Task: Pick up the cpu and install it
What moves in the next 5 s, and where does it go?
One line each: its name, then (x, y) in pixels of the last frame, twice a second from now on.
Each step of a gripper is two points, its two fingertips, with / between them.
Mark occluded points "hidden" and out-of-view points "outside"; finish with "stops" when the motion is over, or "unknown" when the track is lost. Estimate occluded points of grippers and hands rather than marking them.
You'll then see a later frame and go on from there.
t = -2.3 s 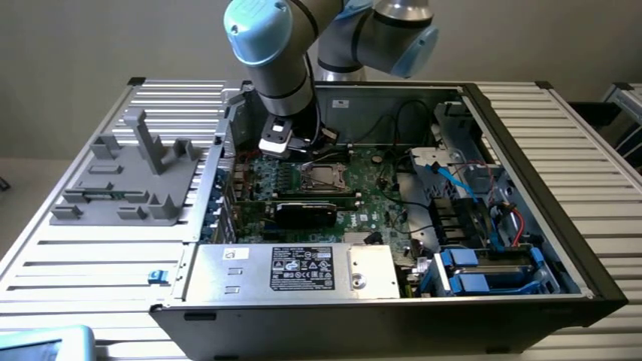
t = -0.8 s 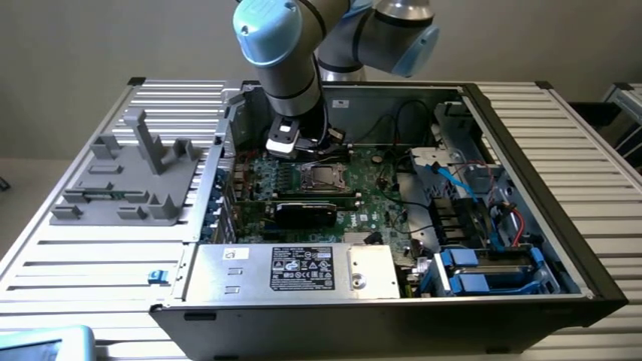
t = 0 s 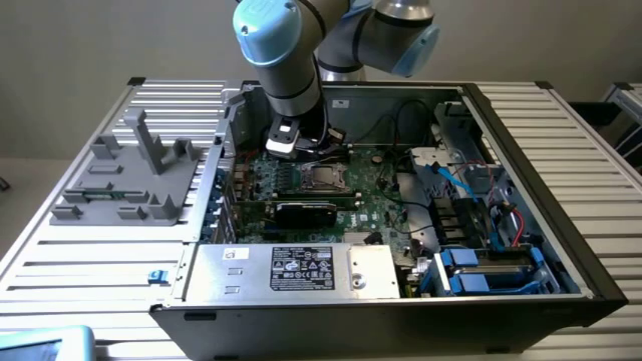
gripper: (318, 157)/(318, 157) (318, 157)/(318, 157) (318, 157)/(318, 157) (313, 157)/(313, 157) (307, 157)/(307, 157) stops

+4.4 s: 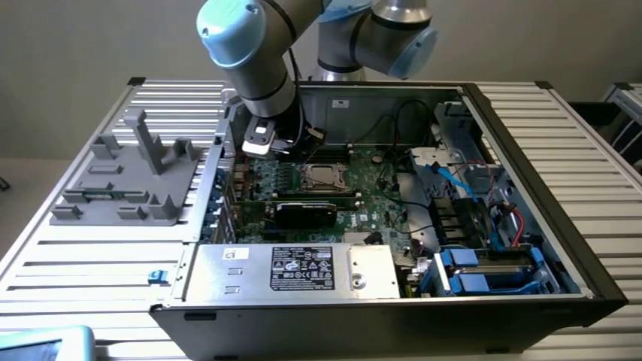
thin metal CPU socket lever: (314, 151) (314, 151) (314, 152) (314, 153) (317, 153) (319, 155) (321, 158) stops
gripper: (303, 157)/(303, 157) (302, 157)/(303, 157) (302, 156)/(303, 157) (303, 157)/(303, 157) (305, 158)/(305, 158) (308, 158)/(308, 158) (311, 158)/(312, 158) (314, 158)/(314, 158) stops

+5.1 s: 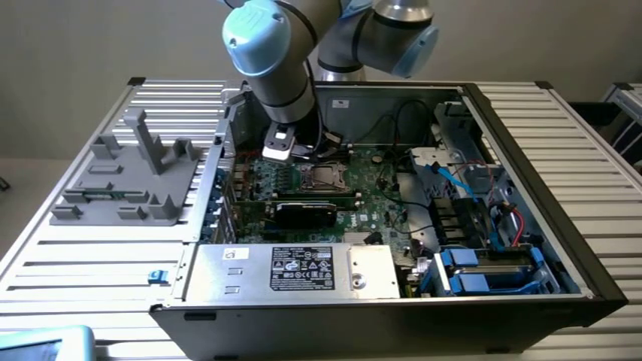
gripper: (318, 160)/(318, 160) (319, 160)/(319, 160) (319, 160)/(320, 161) (320, 161)/(320, 161) (322, 161)/(322, 161) (324, 161)/(325, 161) (327, 161)/(327, 161) stops

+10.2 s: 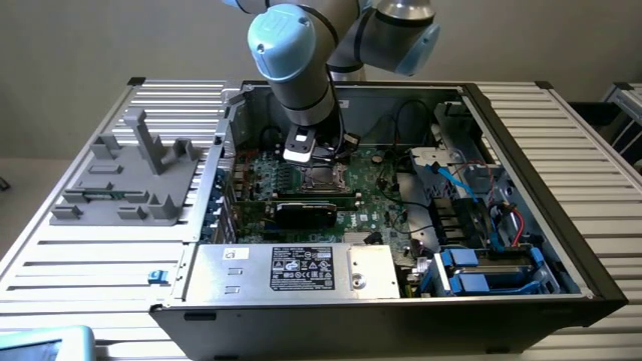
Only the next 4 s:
gripper: (333, 161)/(333, 161) (332, 160)/(333, 160) (332, 157)/(333, 157) (333, 150)/(333, 150) (332, 146)/(333, 146) (331, 145)/(331, 145) (325, 147)/(326, 147) stops

